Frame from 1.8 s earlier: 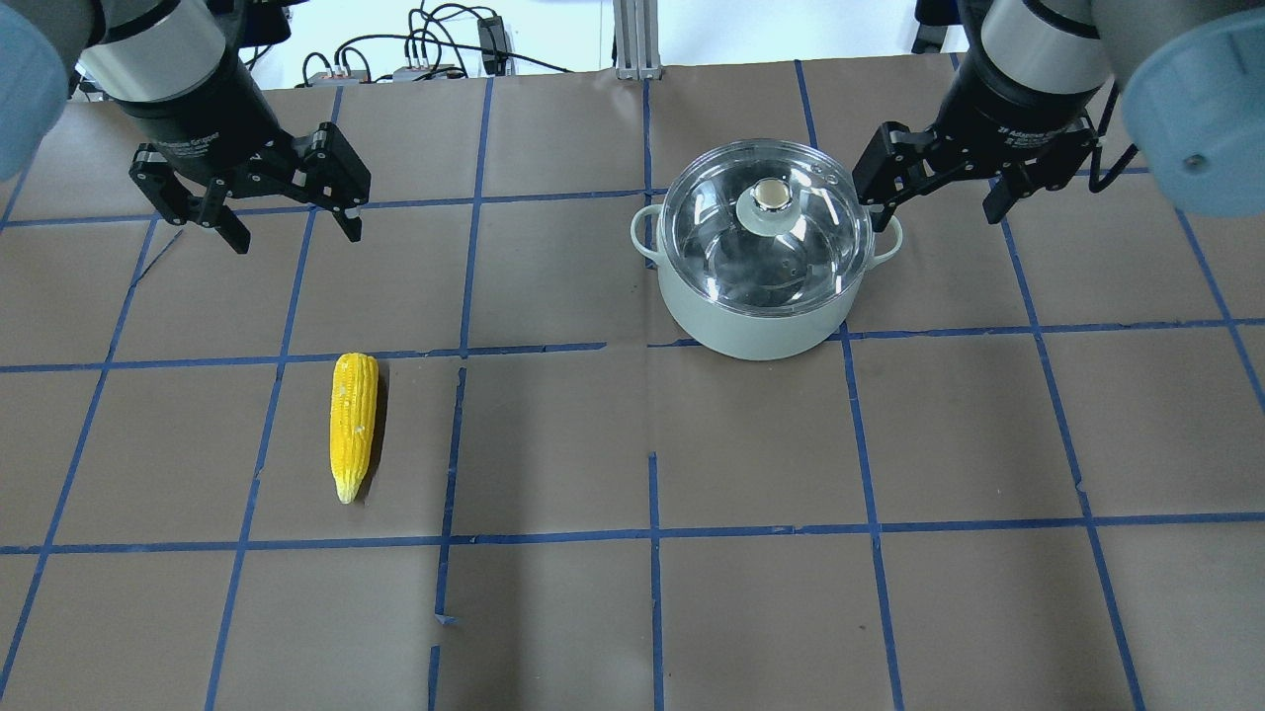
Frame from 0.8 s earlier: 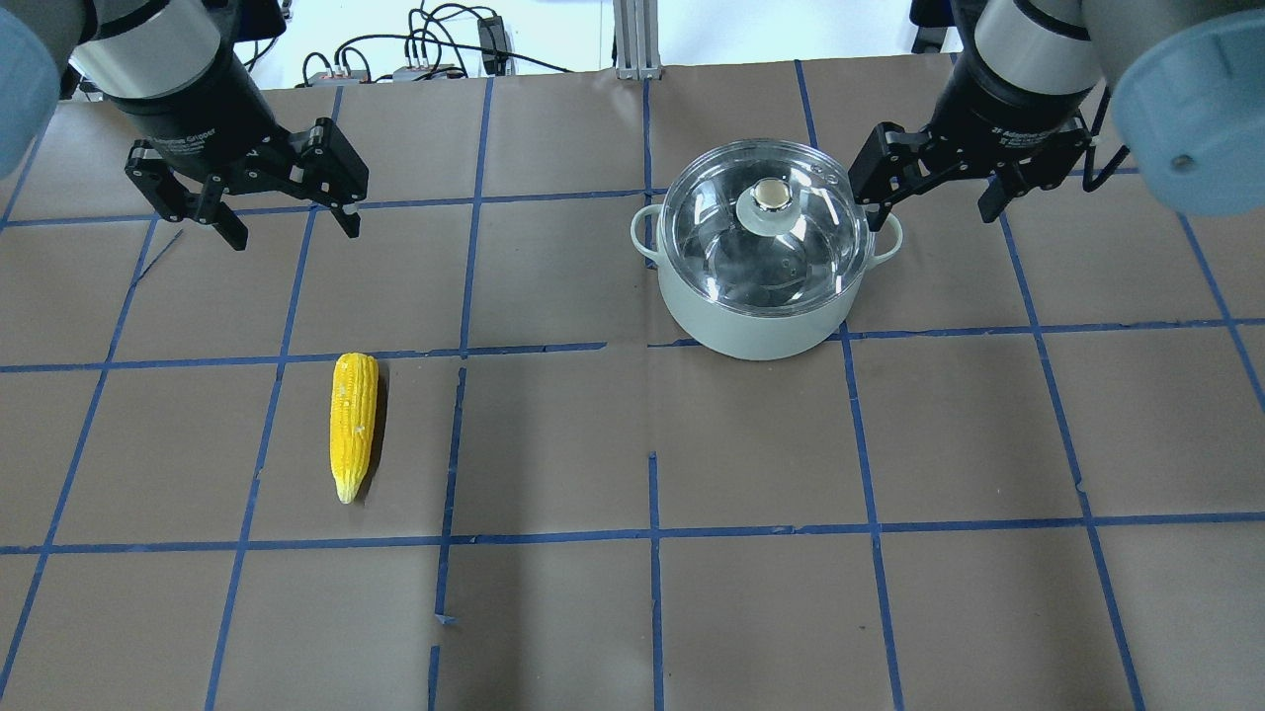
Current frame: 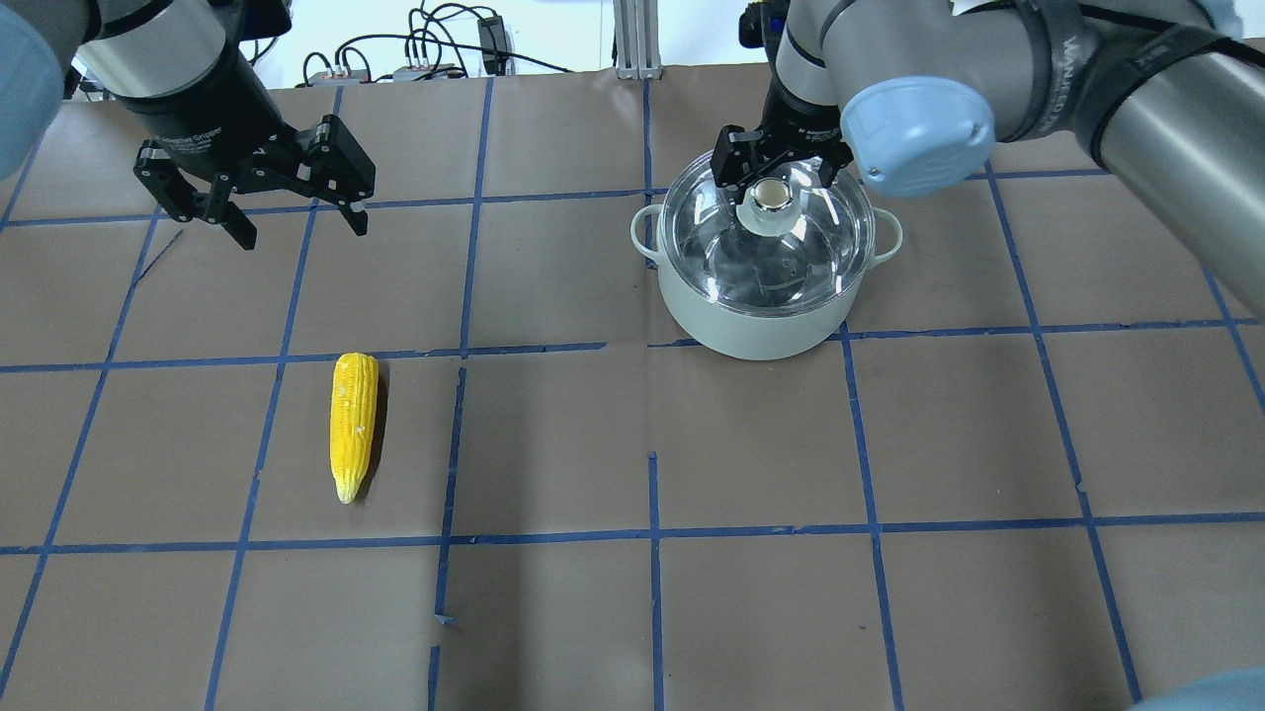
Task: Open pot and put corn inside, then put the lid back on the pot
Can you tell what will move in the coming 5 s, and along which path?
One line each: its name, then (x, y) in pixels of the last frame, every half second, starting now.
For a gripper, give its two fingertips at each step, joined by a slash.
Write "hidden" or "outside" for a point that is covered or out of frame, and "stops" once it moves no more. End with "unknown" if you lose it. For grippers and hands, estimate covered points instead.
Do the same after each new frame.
glass pot lid: (765, 225) (765, 225) (765, 225) (768, 227) (786, 221) (850, 218) (945, 255) (954, 305) (949, 324) stops
yellow corn cob: (354, 425) (354, 425) (354, 425) (354, 425) (354, 425) (354, 425) (354, 425) (354, 425) (363, 418) (393, 397) (428, 373)
robot's left gripper: (257, 241)/(360, 228) (262, 237)/(363, 224) (263, 238)/(364, 226) (262, 237)/(363, 225) (260, 236)/(360, 224) (262, 260)/(359, 253) (302, 321)/(381, 320) (314, 378)/(384, 378) (325, 384)/(388, 385) (345, 386)/(377, 385) (421, 325)/(455, 321)
robot's right gripper: (740, 197)/(821, 184) (734, 190)/(805, 178) (734, 198)/(799, 188) (744, 208)/(798, 198) (760, 207)/(802, 200) (822, 178)/(873, 170) (932, 230)/(991, 222) (933, 282)/(992, 275) (930, 300)/(988, 293) stops

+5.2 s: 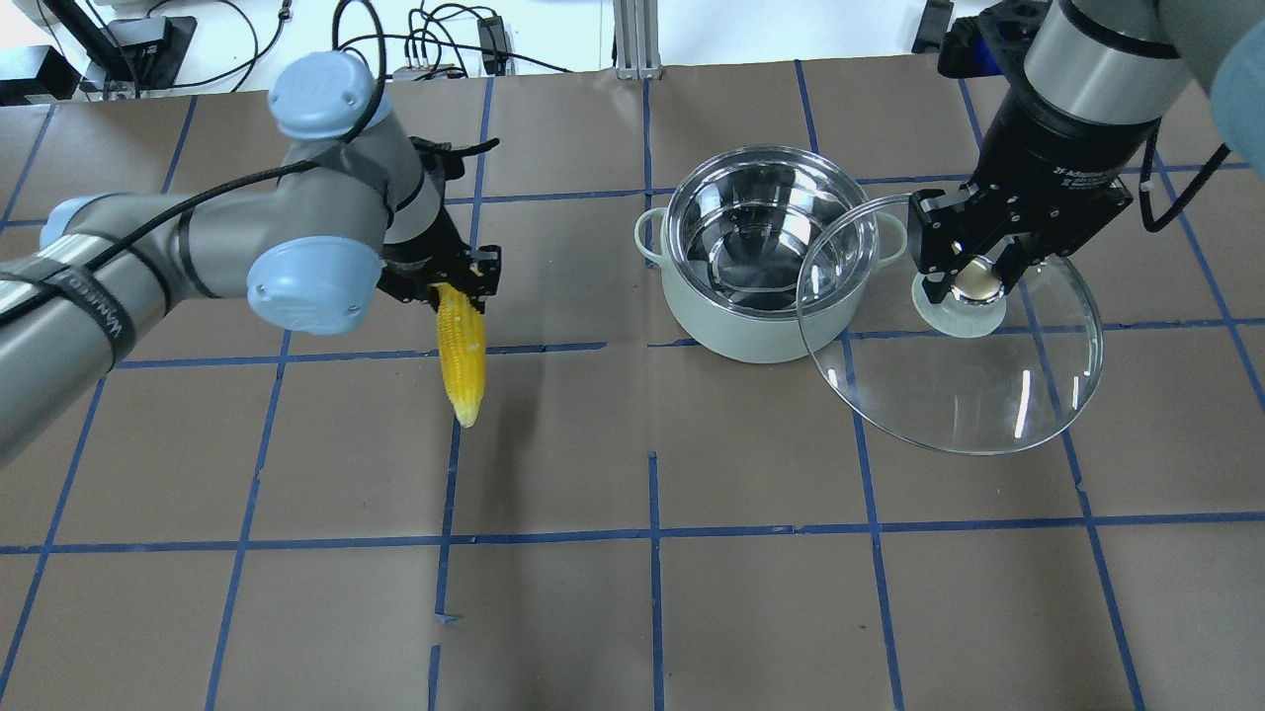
glass pot lid: (951, 324) (951, 324) (951, 324) (951, 324) (950, 325) (931, 311) (877, 260) (824, 208) (787, 209) (780, 219) (774, 230)
yellow corn cob: (461, 352) (615, 257) (705, 217) (735, 218) (756, 232) (784, 253) stops
robot's left gripper: (472, 287)/(507, 284) (600, 214)/(635, 211) (689, 175)/(713, 174) (721, 177)/(744, 177) (705, 174)/(758, 173) (656, 151)/(734, 151) (536, 129)/(616, 132) (404, 183)/(490, 180) (348, 239)/(439, 233) (334, 251)/(428, 245) (327, 235)/(423, 229)
robot's right gripper: (931, 296)/(989, 290) (932, 297)/(990, 290) (932, 297)/(990, 290) (933, 297)/(991, 290) (932, 298)/(990, 292) (925, 291)/(982, 284) (842, 225)/(894, 218) (784, 172)/(831, 164) (763, 196)/(806, 188) (759, 212)/(801, 204) (758, 212)/(800, 204)

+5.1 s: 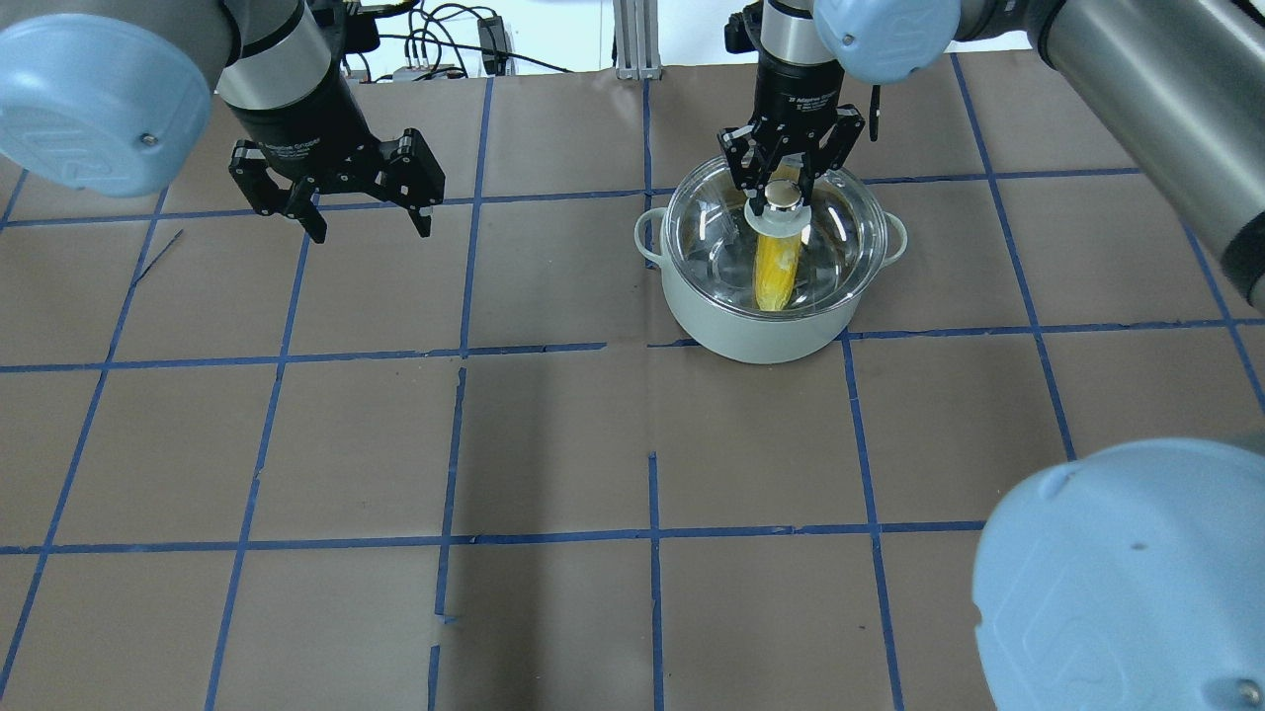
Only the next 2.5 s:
robot's right gripper: (758, 212)/(799, 204) (757, 213)/(798, 205) (759, 211)/(800, 203) (751, 205)/(808, 195) (772, 195)/(834, 184) (831, 233)/(906, 219)

